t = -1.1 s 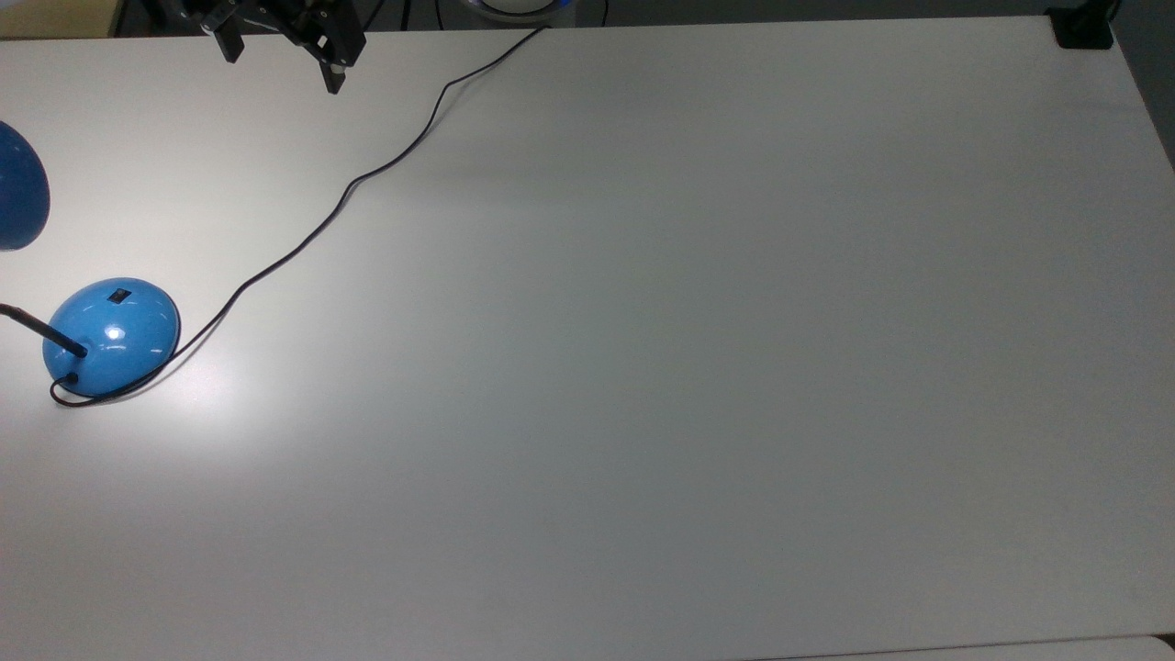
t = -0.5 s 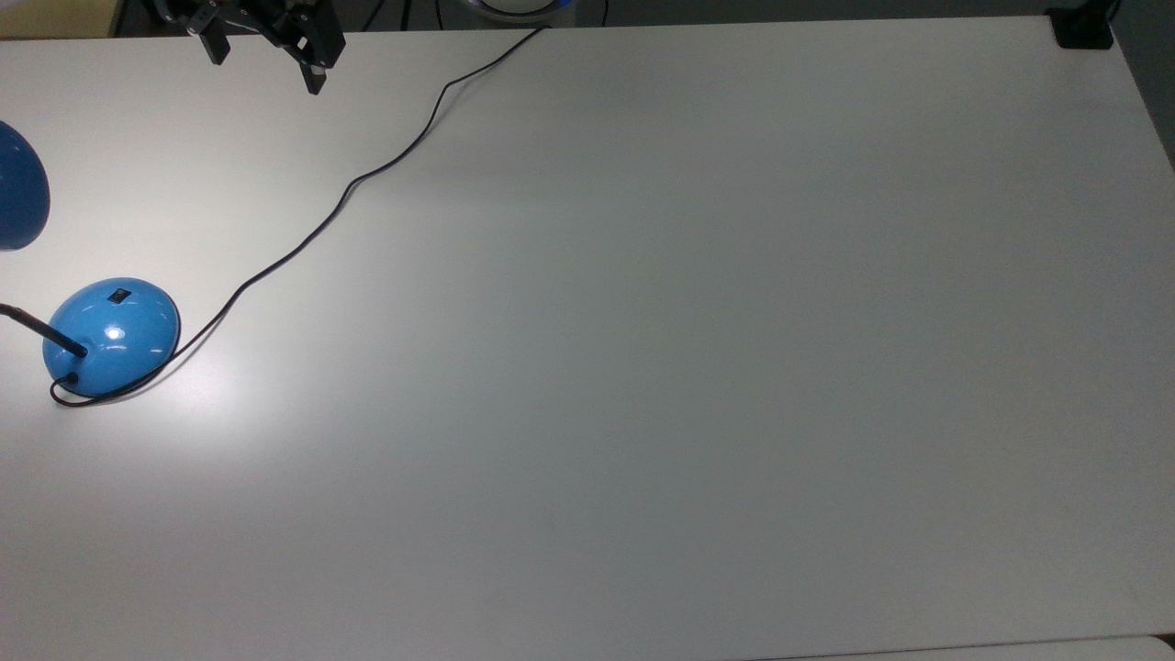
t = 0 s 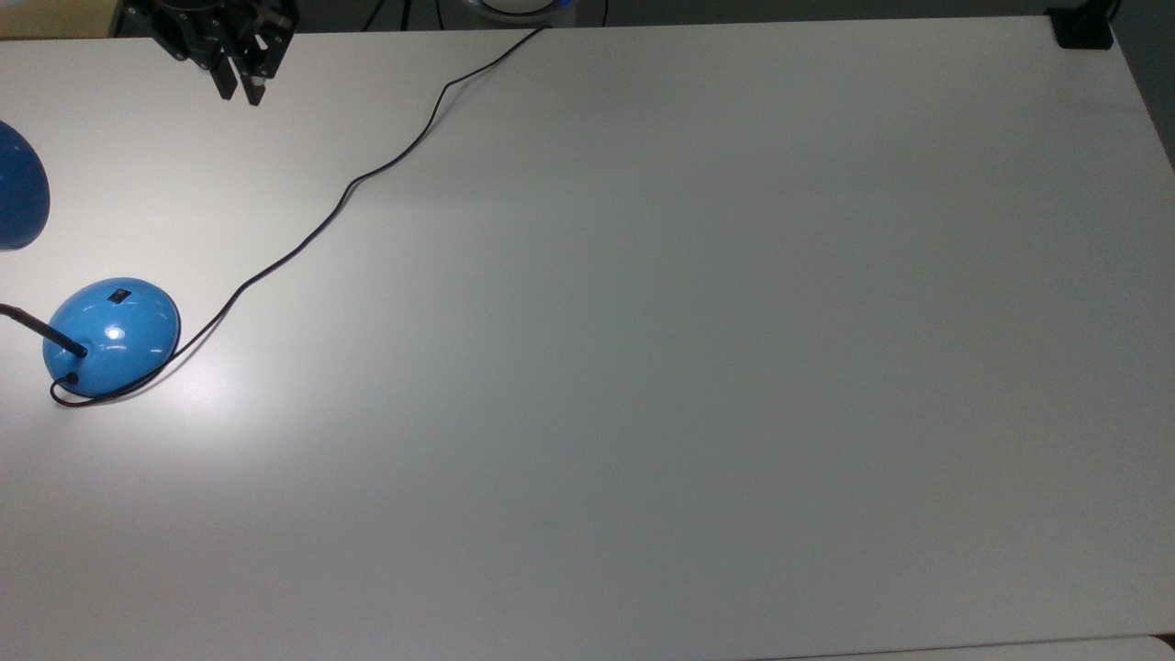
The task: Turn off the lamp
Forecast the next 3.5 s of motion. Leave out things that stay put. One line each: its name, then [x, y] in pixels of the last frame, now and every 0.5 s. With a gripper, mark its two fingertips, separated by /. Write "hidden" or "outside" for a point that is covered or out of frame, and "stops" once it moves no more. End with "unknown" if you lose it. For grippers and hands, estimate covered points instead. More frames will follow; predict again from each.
gripper: [227, 93]/[255, 99] [166, 208]/[167, 208] [150, 253]/[151, 253] [126, 277]/[127, 278] [106, 285]/[107, 286] [114, 293]/[115, 293] [117, 293]/[118, 294] [127, 284]/[128, 285]

